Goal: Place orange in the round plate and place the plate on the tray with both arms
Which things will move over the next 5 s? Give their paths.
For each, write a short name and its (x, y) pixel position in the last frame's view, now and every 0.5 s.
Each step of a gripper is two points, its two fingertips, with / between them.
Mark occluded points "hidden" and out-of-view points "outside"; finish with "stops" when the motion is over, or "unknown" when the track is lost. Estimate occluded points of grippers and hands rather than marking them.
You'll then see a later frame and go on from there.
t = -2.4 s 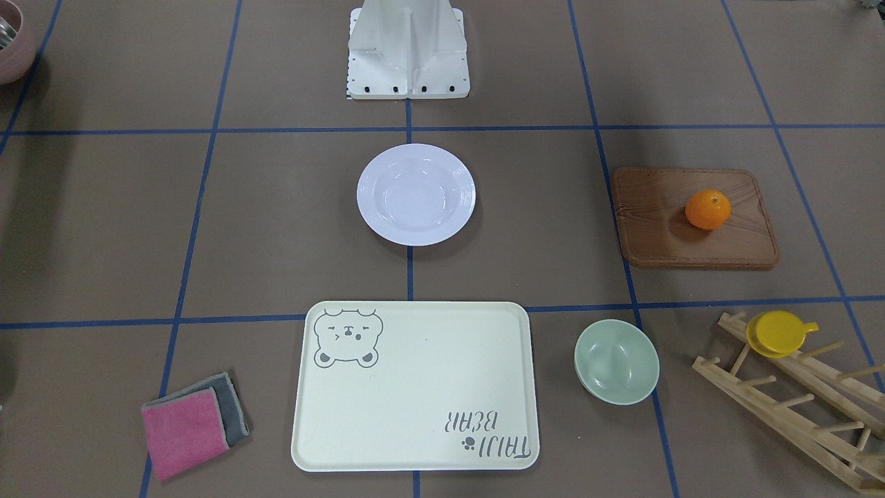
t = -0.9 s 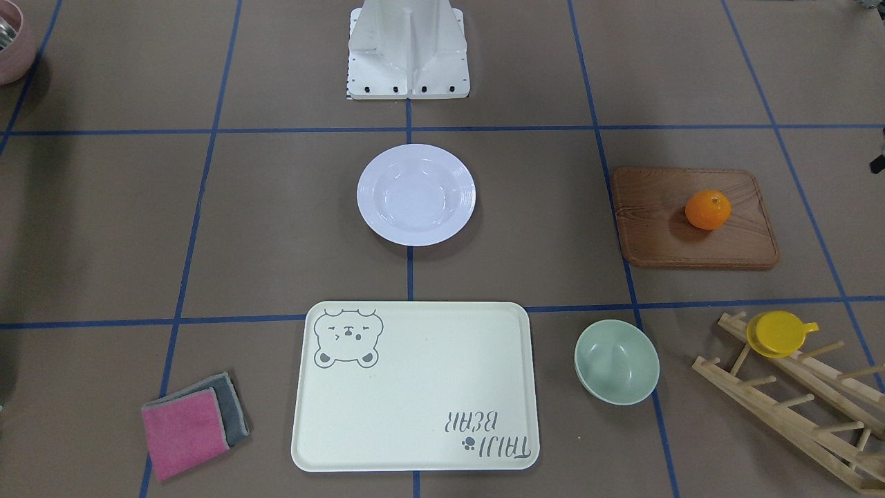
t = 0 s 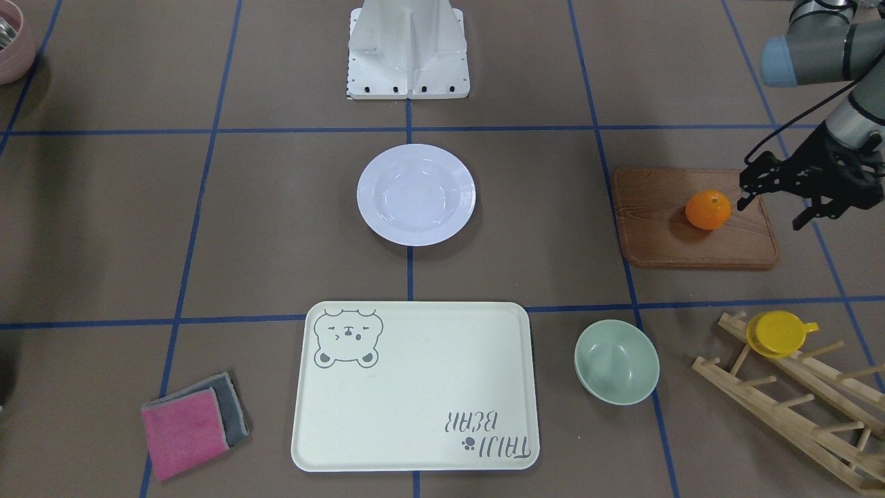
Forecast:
orange: (708, 209) (708, 209) (709, 210) (707, 210) (692, 211) (678, 212) (593, 207) (500, 202) (412, 198) (417, 199) (421, 201)
robot's left gripper: (792, 226)/(740, 209) (752, 222)/(704, 206) (744, 219)/(697, 204) (738, 220)/(692, 206) (732, 220)/(691, 207) (700, 220)/(663, 207) (613, 229)/(573, 220) (491, 205)/(451, 202) (432, 202)/(395, 201) (447, 206)/(400, 205) (466, 187)/(416, 180)

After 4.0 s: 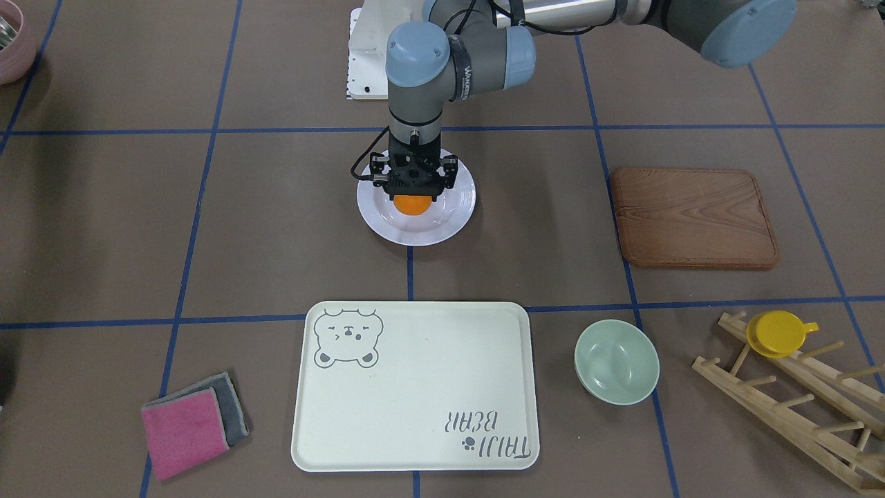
orange: (412, 198) (417, 199) (421, 200) (425, 202) (426, 202) (426, 202) (426, 202) (426, 202) (426, 202) (428, 204) (437, 215)
robot's left gripper: (433, 202)/(395, 201) (446, 206)/(400, 205) (461, 187)/(412, 181) (585, 193)/(532, 180) (797, 210)/(733, 189) outside outside outside outside stops
robot's right gripper: outside outside outside outside (131, 206)/(81, 219) (258, 176)/(213, 185) (358, 146)/(320, 152) (383, 158)/(352, 158) (382, 175)/(356, 173) (390, 187)/(368, 185) (384, 192)/(378, 191)

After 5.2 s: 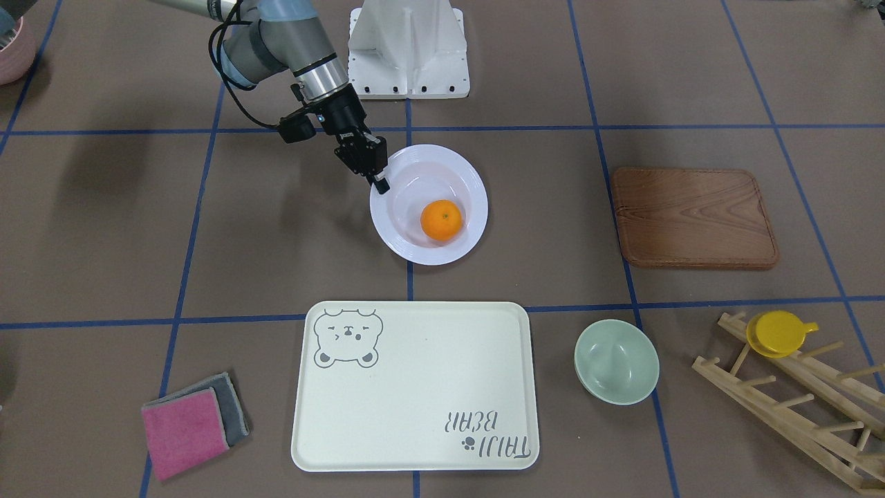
orange: (441, 220) (442, 264) (442, 309) (439, 342) (432, 361) (424, 380) (419, 393) stops
white round plate: (429, 205) (429, 248) (429, 290) (426, 323) (421, 344) (416, 365) (412, 379) stops
robot's right gripper: (384, 192)/(380, 192) (381, 199)/(380, 199) (375, 241)/(374, 241) (367, 334)/(367, 333) (358, 364)/(358, 363) (385, 326)/(375, 322) (373, 299)/(338, 294) (296, 285)/(242, 283) (128, 287)/(62, 297) outside outside

